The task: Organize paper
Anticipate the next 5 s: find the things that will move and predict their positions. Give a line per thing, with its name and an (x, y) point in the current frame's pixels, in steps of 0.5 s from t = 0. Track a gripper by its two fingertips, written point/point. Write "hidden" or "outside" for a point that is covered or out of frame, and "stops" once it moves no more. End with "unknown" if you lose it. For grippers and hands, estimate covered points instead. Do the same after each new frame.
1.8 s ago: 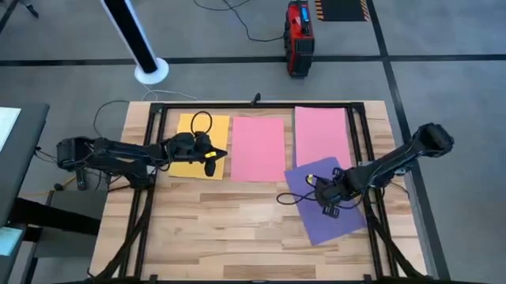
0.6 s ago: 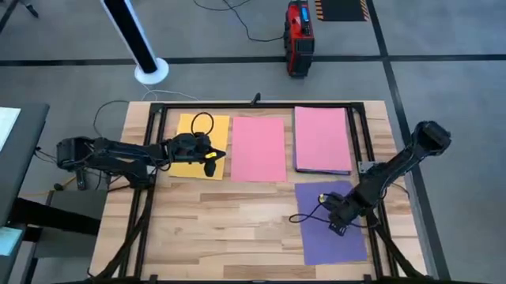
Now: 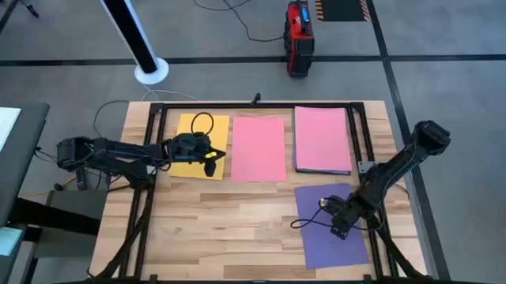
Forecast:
right gripper: (320, 200)/(324, 198) (319, 202)/(324, 198) (319, 195)/(330, 189) (321, 196)/(333, 190) (318, 194)/(330, 187) (301, 164)/(311, 162) (298, 146)/(321, 145) (297, 144)/(318, 144) stops

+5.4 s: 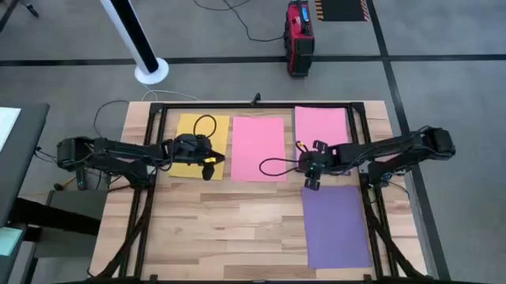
pink paper sheet: (322, 138) (322, 138) (322, 138) (322, 138) (322, 138) (322, 138) (320, 139) (308, 143) (290, 148) (269, 150) (262, 150)
right gripper: (296, 143)/(315, 142) (293, 150)/(312, 148) (292, 148)/(310, 146) (293, 145)/(310, 143) (293, 147)/(311, 145) (294, 146)/(311, 145) (293, 147)/(310, 145) (286, 145)/(298, 144) (275, 138)/(279, 139) (252, 142)/(256, 141) (247, 143)/(250, 142)

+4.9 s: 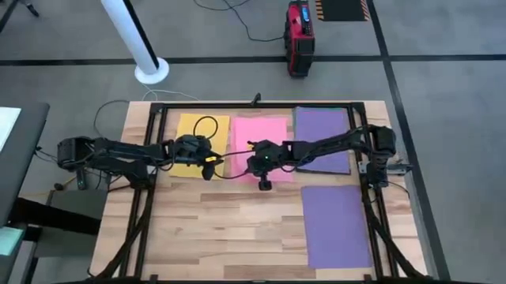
left gripper: (225, 161)/(223, 156) (225, 161)/(223, 156) (225, 160)/(223, 155) (225, 160)/(223, 155) (224, 160)/(223, 156) (224, 160)/(222, 157) (225, 160)/(223, 158) (228, 161)/(225, 158) (226, 159)/(223, 157) (219, 155)/(216, 153) (211, 151)/(209, 148)
right gripper: (247, 143)/(251, 142) (247, 143)/(250, 141) (247, 141)/(249, 136) (247, 142)/(248, 137) (258, 141)/(260, 135) (273, 138)/(275, 131) (282, 137)/(285, 129) stops

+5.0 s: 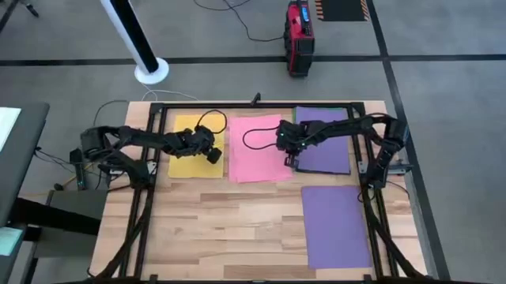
left gripper: (211, 151)/(209, 148) (215, 153)/(213, 150) (229, 160)/(226, 158) (232, 161)/(229, 159) (233, 161)/(230, 159) (233, 155)/(230, 152) (232, 149)/(229, 147) stops

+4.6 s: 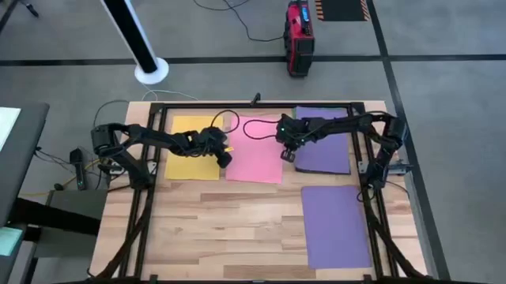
second purple paper sheet: (322, 140) (322, 140) (322, 140) (322, 140) (322, 140) (321, 140) (320, 140) (320, 141) (320, 146) (320, 152) (321, 169)
left gripper: (233, 149)/(230, 147) (233, 149)/(230, 147) (234, 147)/(232, 145) (238, 145)/(237, 144) (242, 150)/(241, 148) (241, 151)/(240, 149) (241, 151)/(240, 149) (241, 151)/(240, 149) (240, 153)/(240, 150) (240, 155)/(239, 151) (239, 160)/(238, 156)
right gripper: (283, 133)/(286, 124) (282, 133)/(286, 124) (285, 133)/(288, 124) (293, 136)/(297, 130) (293, 141)/(307, 144) (292, 140)/(307, 143) (297, 135)/(309, 138) (304, 132)/(308, 134) (303, 136)/(307, 137) (302, 140)/(306, 140) (301, 155)/(304, 154)

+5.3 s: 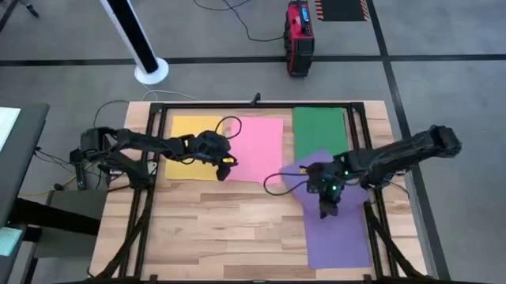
second purple paper sheet: (323, 185) (326, 204) (328, 209) (327, 210) (326, 210) (327, 214) (330, 219) (330, 219) (333, 224) stops
right gripper: (300, 168)/(303, 166) (308, 195)/(305, 183) (314, 207)/(315, 193) (304, 193)/(309, 185) (290, 174)/(298, 173) (284, 166)/(294, 168) (285, 162)/(301, 165) (288, 159)/(314, 160) (296, 163)/(308, 162) (293, 166)/(300, 165) (287, 169)/(293, 169)

